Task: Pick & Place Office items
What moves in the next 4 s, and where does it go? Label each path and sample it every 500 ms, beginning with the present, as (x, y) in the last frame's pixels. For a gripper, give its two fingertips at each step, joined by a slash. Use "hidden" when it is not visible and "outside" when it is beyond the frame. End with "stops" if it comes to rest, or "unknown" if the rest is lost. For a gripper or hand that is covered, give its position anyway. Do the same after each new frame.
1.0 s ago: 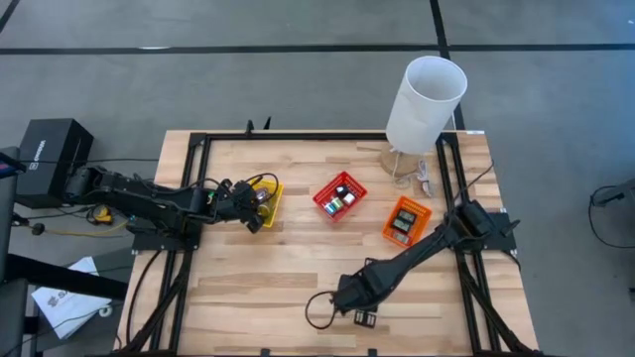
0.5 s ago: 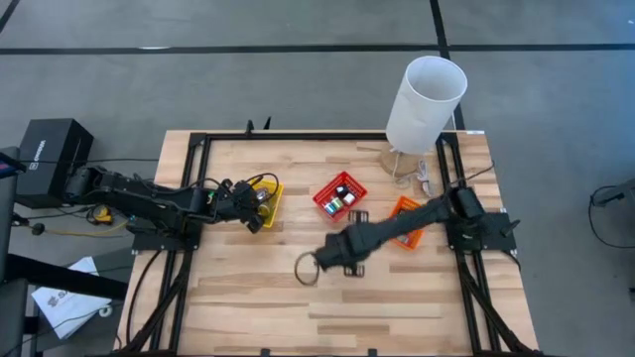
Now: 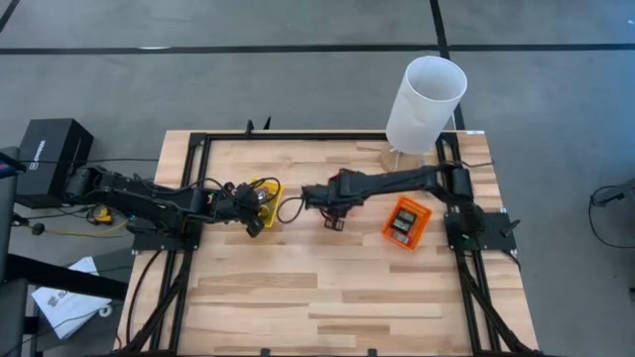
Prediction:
robot's left gripper: (258, 205)/(262, 209) (258, 205)/(262, 209) (259, 204)/(262, 209) (256, 198)/(258, 204) (247, 203)/(247, 210) (239, 214)/(238, 222) (243, 208)/(243, 216) stops
robot's right gripper: (337, 204)/(340, 196) (338, 203)/(341, 194) (347, 193)/(348, 187) (362, 181)/(362, 181) (374, 204)/(374, 204) (391, 220)/(391, 220) (404, 210)/(404, 210) (403, 214)/(403, 214) (401, 219)/(401, 219)

